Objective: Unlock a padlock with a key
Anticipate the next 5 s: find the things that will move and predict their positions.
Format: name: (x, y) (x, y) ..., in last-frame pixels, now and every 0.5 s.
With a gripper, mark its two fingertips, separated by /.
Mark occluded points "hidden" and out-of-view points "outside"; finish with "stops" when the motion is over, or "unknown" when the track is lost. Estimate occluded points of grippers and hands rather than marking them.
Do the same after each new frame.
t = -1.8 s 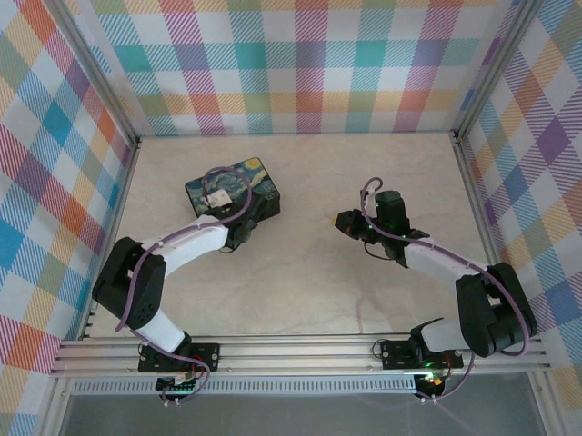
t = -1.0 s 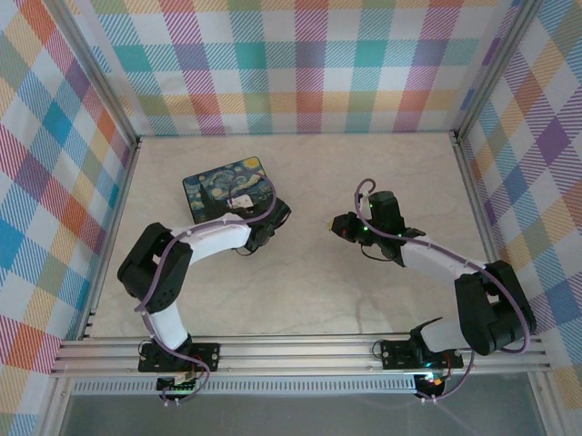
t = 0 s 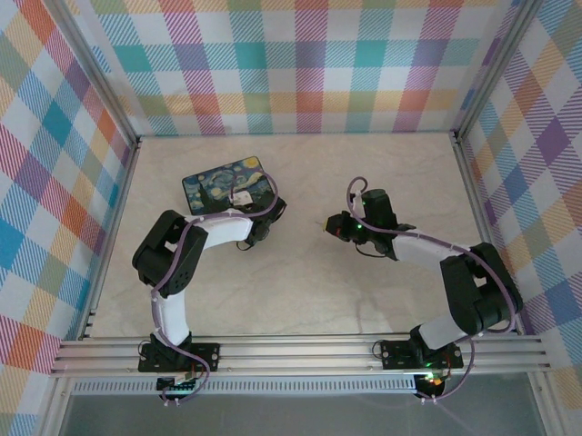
Starry Night tin box: (230, 193) (229, 192) (228, 192) (238, 193) (247, 196) (250, 202) (250, 203) (248, 203) (248, 203) stops
silver keys on a ring: (323, 224) (316, 226) (308, 231) (292, 240) (289, 239) (285, 235) (282, 233) (278, 229) (276, 227) stops
robot's left gripper: (236, 223)/(250, 219) (234, 221)/(244, 219) (233, 222)/(242, 220) (247, 220)/(255, 217) (260, 220)/(267, 215) (263, 225)/(270, 219) (262, 225)/(268, 218) (260, 224)/(266, 217) (259, 224)/(265, 217) (256, 222)/(261, 215) (253, 221)/(258, 214)
robot's right gripper: (326, 222)/(326, 222) (322, 220)/(322, 220) (312, 228)/(312, 228) (295, 238)/(295, 238) (291, 234)/(291, 234) (289, 229)/(289, 229) (286, 229)/(286, 229) (283, 225)/(283, 225) (280, 224)/(280, 224) (278, 221)/(278, 221) (275, 225)/(275, 225)

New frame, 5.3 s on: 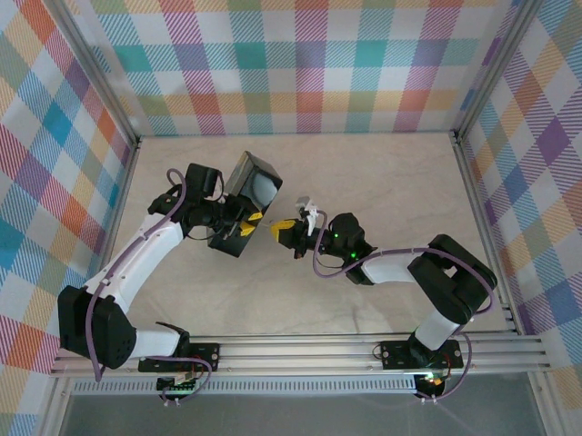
Starry Night tin box: (244, 203) (244, 203) (241, 203) (239, 204) (233, 201) (230, 201) (230, 200) (231, 199) (232, 199) (234, 204) (237, 210)
silver keys on a ring: (270, 227) (268, 226) (263, 225) (257, 223) (250, 223) (252, 224) (252, 224) (251, 223) (251, 223) (251, 227) (251, 231)
robot's left gripper: (253, 222)/(258, 214) (253, 222)/(258, 214) (252, 222)/(257, 214) (249, 220)/(254, 213) (240, 218)/(244, 211) (241, 221)/(246, 214) (241, 220)/(247, 213) (243, 218)/(248, 211) (244, 219)/(249, 213) stops
robot's right gripper: (274, 223)/(274, 223) (273, 221)/(273, 221) (270, 219)/(270, 219) (259, 216)/(259, 216) (271, 227)/(278, 219) (260, 212)/(267, 203) (254, 212)/(259, 208) (252, 214)/(254, 213) (254, 214)/(254, 214) (251, 216)/(251, 216) (253, 230)/(258, 233)

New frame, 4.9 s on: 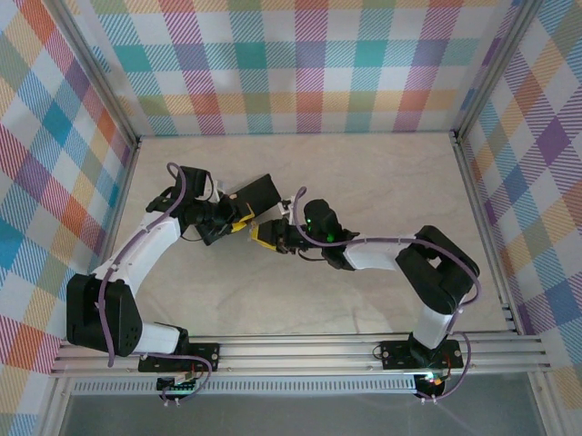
Starry Night tin box: (237, 210) (236, 211) (234, 208) (234, 207) (237, 203) (237, 204) (240, 207) (246, 219) (256, 222) stops
small black padlock: (244, 220) (244, 220) (241, 219) (239, 218) (245, 208) (246, 205) (247, 206) (251, 210) (263, 211) hidden hidden
silver keys on a ring: (251, 231) (251, 231) (248, 228) (247, 226) (250, 221) (251, 219) (252, 220) (256, 223) (269, 223) hidden hidden
robot's left gripper: (247, 218)/(252, 214) (247, 219)/(252, 214) (246, 218)/(251, 213) (244, 218)/(251, 211) (228, 215)/(242, 201) (187, 212)/(206, 201) (179, 214)/(200, 203) (189, 214)/(207, 205) (196, 216)/(212, 207) (213, 211)/(232, 206) (218, 220)/(236, 217)
robot's right gripper: (253, 229)/(258, 232) (256, 225)/(264, 224) (243, 217)/(250, 213) (246, 213)/(248, 212) (250, 208)/(251, 208) (249, 207)/(251, 207) (250, 207)/(251, 208) (253, 210)/(254, 211) (263, 209)/(266, 209) (270, 212)/(272, 212) (274, 211)/(280, 208)

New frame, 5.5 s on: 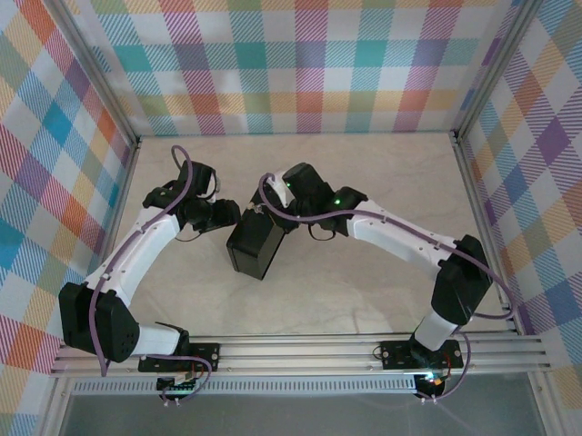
Starry Night tin box: (260, 225) (260, 225) (265, 229) (266, 230) (266, 231) (266, 230) (267, 230) (269, 227) (274, 218) (273, 213) (272, 209)
silver keys on a ring: hidden hidden hidden hidden hidden (282, 234) (286, 231) (289, 227) (291, 217) hidden hidden
robot's left gripper: (219, 219)/(236, 216) (218, 219)/(234, 216) (221, 219)/(236, 216) (222, 223)/(236, 220) (218, 220)/(234, 216) (213, 219)/(233, 215) (215, 229)/(235, 226) (227, 227)/(244, 225) (242, 230)/(258, 228) (243, 233)/(258, 231) (239, 228)/(256, 225)
robot's right gripper: (275, 210)/(278, 207) (270, 213)/(273, 206) (269, 224)/(274, 208) (266, 234)/(270, 218) (280, 205)/(299, 189) (275, 219)/(295, 209) (273, 218)/(290, 211) (285, 211)/(295, 208) (283, 199)/(292, 198) (282, 191)/(290, 190) (271, 183)/(279, 183)

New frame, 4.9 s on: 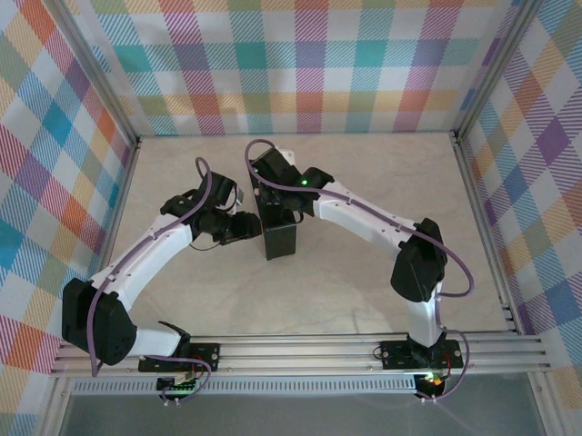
small black padlock: hidden hidden hidden (283, 182) (283, 182) hidden hidden hidden (361, 223) hidden hidden
silver keys on a ring: hidden hidden hidden (286, 193) (286, 193) (299, 194) (316, 194) (346, 223) (358, 236) stops
robot's left gripper: (241, 232)/(257, 229) (233, 218)/(250, 214) (208, 217)/(225, 209) (206, 220)/(223, 211) (208, 219)/(224, 210) (207, 218)/(224, 210) (207, 218)/(224, 210) (207, 218)/(224, 210) (206, 214)/(223, 207) stops
robot's right gripper: (272, 183)/(280, 183) (275, 184)/(282, 184) (293, 165)/(299, 166) (312, 179)/(327, 182) (284, 173)/(302, 175) (283, 175)/(287, 176) (318, 174)/(322, 175) (360, 216)/(365, 218) (336, 196)/(365, 201) (267, 196)/(298, 189) (260, 207)/(290, 196)

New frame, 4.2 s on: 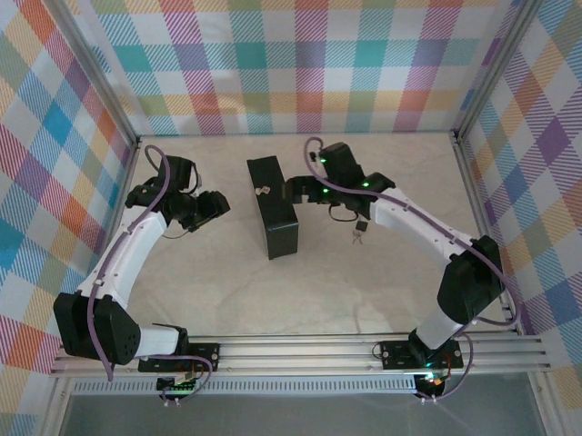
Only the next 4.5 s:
Starry Night tin box: (273, 208) (273, 207) (273, 206) (267, 205) (256, 204) (252, 206) (254, 209) stops
robot's left gripper: (206, 216)/(223, 208) (203, 217)/(221, 209) (202, 218)/(219, 210) (207, 220)/(224, 212) (215, 212)/(232, 204) (212, 213)/(229, 206) (205, 210)/(229, 200) (176, 219)/(208, 211) (179, 220)/(210, 217) (183, 214)/(214, 213)
robot's right gripper: (294, 186)/(325, 183) (263, 202)/(294, 193) (262, 210)/(289, 199) (279, 194)/(298, 199) (265, 200)/(279, 209) (268, 215)/(288, 223) (276, 210)/(299, 216) (355, 202)/(386, 203) (396, 219)/(428, 223) (390, 209)/(421, 211)

